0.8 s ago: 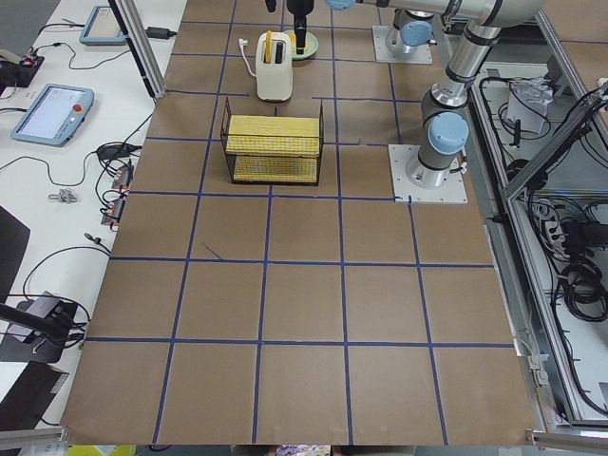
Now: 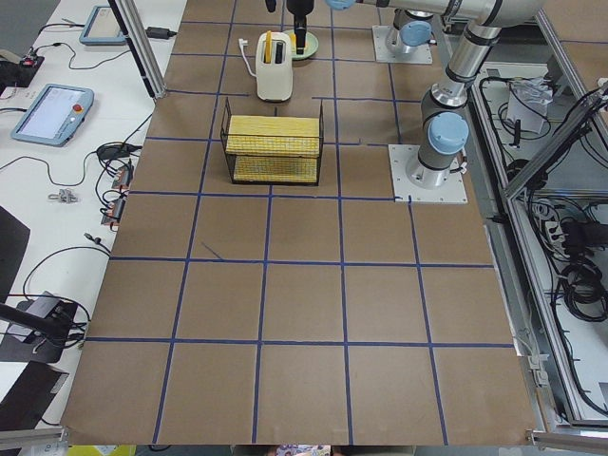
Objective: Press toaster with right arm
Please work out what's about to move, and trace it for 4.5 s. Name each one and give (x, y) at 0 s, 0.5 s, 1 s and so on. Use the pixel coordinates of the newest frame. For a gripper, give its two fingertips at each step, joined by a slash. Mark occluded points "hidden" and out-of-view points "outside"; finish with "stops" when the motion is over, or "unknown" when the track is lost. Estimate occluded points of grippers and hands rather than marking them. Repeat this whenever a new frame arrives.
left gripper: (271, 11)/(273, 11) (271, 11)/(273, 11) (271, 12)/(273, 12) (271, 16)/(273, 16) (274, 27)/(276, 27) (273, 34)/(276, 34) (271, 39)/(274, 39) (271, 31)/(273, 31) (271, 19)/(273, 19) (271, 11)/(273, 11)

